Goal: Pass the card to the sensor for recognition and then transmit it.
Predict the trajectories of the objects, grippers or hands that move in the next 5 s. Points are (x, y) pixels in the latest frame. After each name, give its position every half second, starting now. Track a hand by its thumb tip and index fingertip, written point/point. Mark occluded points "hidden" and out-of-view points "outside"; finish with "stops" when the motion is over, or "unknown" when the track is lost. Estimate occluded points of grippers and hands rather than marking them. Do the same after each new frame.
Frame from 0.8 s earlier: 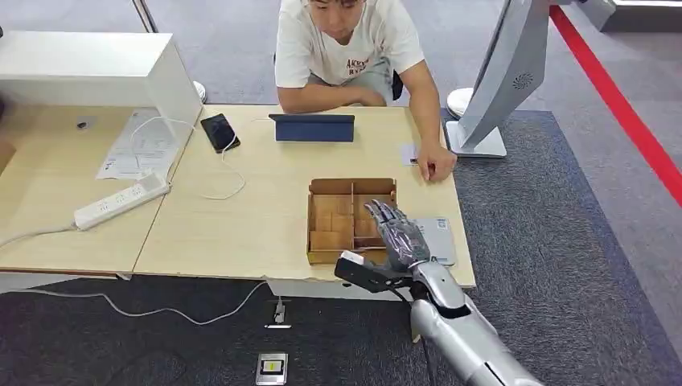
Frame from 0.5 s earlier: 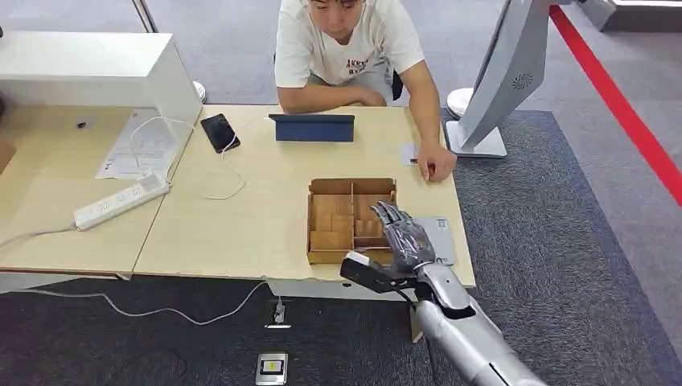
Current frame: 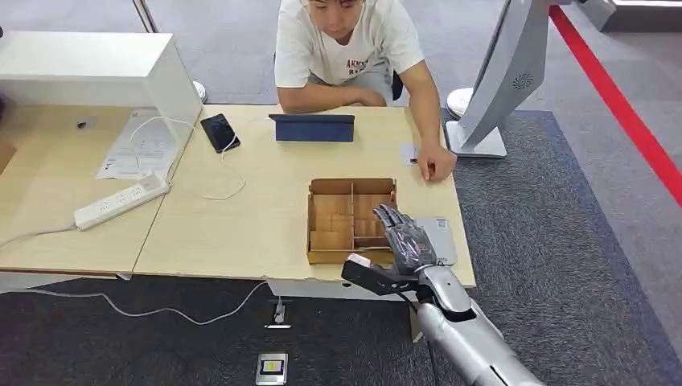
thin card: (371, 248) (371, 248) (371, 248) (371, 248) (370, 248) (370, 247) (370, 246) (386, 216) (404, 188) (418, 176) (420, 172)
robot hand: (387, 236)/(374, 210) (388, 237)/(375, 211) (388, 237)/(375, 211) (384, 237)/(373, 210) (378, 239)/(369, 223) (373, 242)/(366, 237) (373, 243)/(366, 242) (391, 214)/(383, 213) (412, 186)/(404, 185) (427, 176)/(419, 173) (433, 172)/(424, 170)
human hand on the right: (425, 178)/(432, 179) (425, 178)/(432, 179) (425, 179)/(432, 180) (425, 179)/(432, 180) (425, 179)/(432, 180) (425, 179)/(432, 180) (425, 179)/(432, 180) (425, 177)/(432, 178) (417, 151)/(430, 160) (405, 148)/(419, 163) (403, 161)/(412, 175)

